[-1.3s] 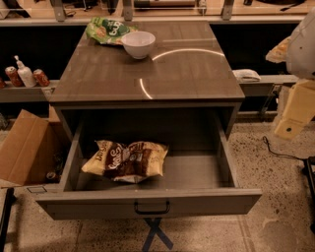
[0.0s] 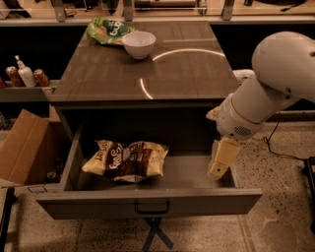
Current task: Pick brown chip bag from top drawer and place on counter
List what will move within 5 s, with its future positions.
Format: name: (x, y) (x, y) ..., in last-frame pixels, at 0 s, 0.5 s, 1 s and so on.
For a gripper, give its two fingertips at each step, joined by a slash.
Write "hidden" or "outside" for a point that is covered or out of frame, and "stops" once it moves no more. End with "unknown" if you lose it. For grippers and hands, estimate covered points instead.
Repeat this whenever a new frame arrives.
brown chip bag: (127, 161) (127, 161) (127, 161) (127, 161) (127, 161) (127, 161) (127, 161) (123, 166) (123, 169) (130, 165) (140, 160)
robot gripper: (212, 178)/(207, 116) (209, 178)/(204, 117) (193, 177)/(191, 120) (173, 174)/(176, 123) (159, 171)/(168, 124) (149, 170)/(159, 127) (141, 171)/(152, 132) (138, 166)/(144, 144) (138, 158)/(139, 152) (145, 149)/(146, 145) (158, 143)/(158, 137)

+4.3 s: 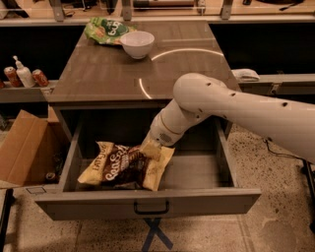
brown chip bag: (127, 166) (137, 162) (143, 157) (148, 153) (150, 138) (156, 116) (161, 99) (165, 86) (170, 72) (169, 63) (168, 57)
robot gripper: (141, 152)/(141, 147) (154, 145)/(154, 140) (161, 140)/(162, 135) (166, 137)/(167, 131) (171, 122)/(172, 116) (178, 94)/(179, 87) (183, 76)/(183, 69) (186, 63)/(187, 56) (189, 50)/(190, 44) (186, 43)/(187, 38) (184, 38)/(185, 33)

